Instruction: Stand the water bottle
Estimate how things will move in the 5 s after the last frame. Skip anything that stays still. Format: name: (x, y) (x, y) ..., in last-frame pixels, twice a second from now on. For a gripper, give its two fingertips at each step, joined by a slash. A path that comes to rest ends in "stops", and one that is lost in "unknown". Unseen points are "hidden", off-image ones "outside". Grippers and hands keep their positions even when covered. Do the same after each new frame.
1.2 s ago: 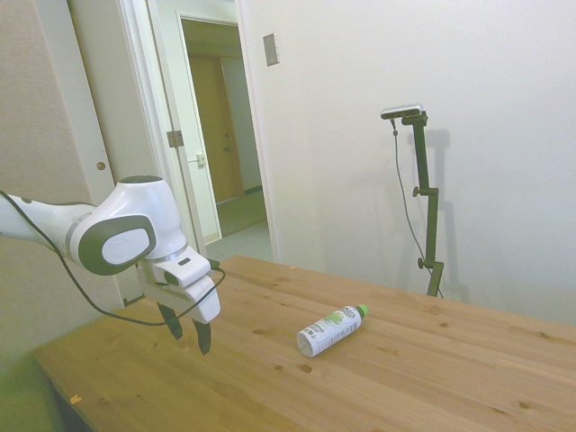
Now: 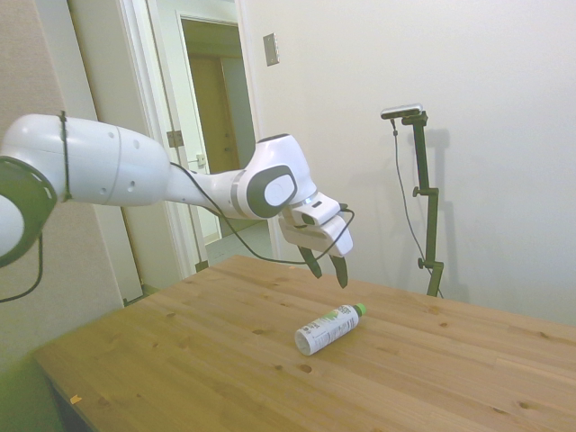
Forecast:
white bottle with green cap: (329, 328) (329, 328) (329, 328) (326, 328) (319, 327) (310, 303) (322, 283) (334, 284) (344, 289) (346, 286) (346, 291)
gripper: (342, 282)/(319, 274) (362, 304)/(342, 295) (361, 315)/(342, 305) (361, 318)/(343, 309) (355, 318)/(345, 313) (334, 284)/(330, 281) (340, 253)/(337, 250) (352, 252)/(351, 248) (353, 259)/(352, 255) (350, 255)/(350, 251) (352, 259)/(352, 256)

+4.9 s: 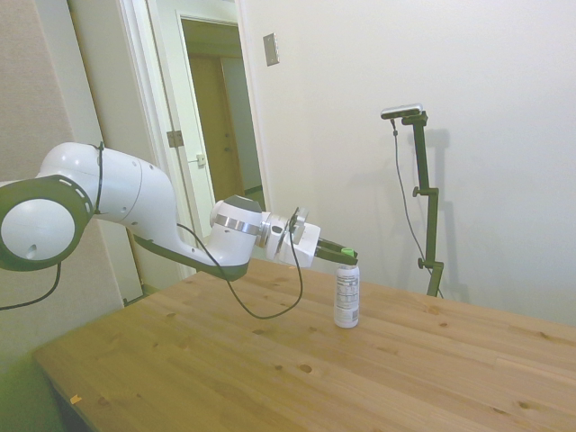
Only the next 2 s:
gripper: (352, 259)/(352, 255) (353, 261)/(352, 256) (346, 253)/(345, 243) (312, 257)/(311, 245) (270, 283)/(262, 275)

